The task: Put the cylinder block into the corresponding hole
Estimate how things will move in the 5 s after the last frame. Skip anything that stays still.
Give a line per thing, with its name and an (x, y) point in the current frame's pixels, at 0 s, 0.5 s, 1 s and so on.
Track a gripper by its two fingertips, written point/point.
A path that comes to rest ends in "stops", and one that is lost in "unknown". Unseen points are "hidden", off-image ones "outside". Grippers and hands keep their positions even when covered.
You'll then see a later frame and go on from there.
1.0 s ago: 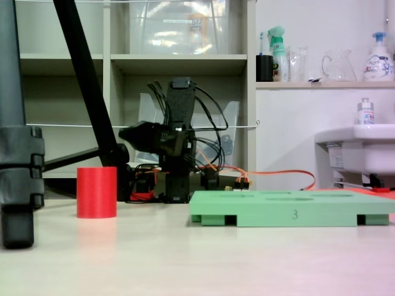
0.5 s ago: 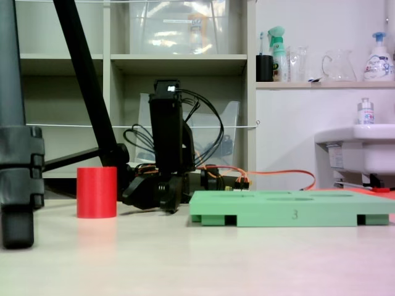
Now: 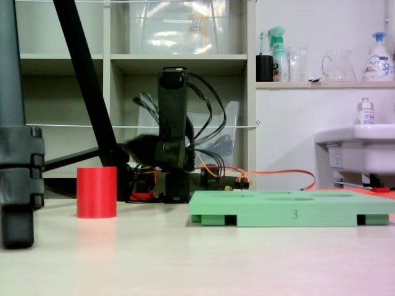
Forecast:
red cylinder block: (97, 192) (97, 192) (97, 192) (97, 192) (96, 192) (91, 193) (84, 193) (82, 193) (75, 193) (88, 181) (140, 150)
black robot gripper: (125, 147)/(123, 146) (152, 128)/(149, 126) (154, 184)/(151, 183) (113, 146)/(108, 146) (107, 164)/(87, 168) (106, 179)/(78, 178) (98, 183)/(68, 182) (92, 178)/(57, 180) (84, 186)/(52, 185) (98, 176)/(62, 179) (159, 144)/(113, 152)

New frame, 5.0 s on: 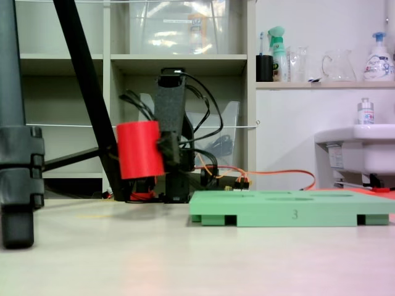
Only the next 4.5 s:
red cylinder block: (140, 150) (259, 139) (317, 161) (322, 168) (327, 176) (330, 184) (331, 191) stops
black robot gripper: (159, 144)/(113, 152) (286, 134)/(240, 141) (338, 155)/(307, 160) (340, 163)/(312, 167) (342, 170)/(317, 174) (344, 169)/(318, 174) (329, 147)/(309, 151) (247, 145)/(243, 146) (161, 182)/(157, 181) (163, 201)/(159, 200)

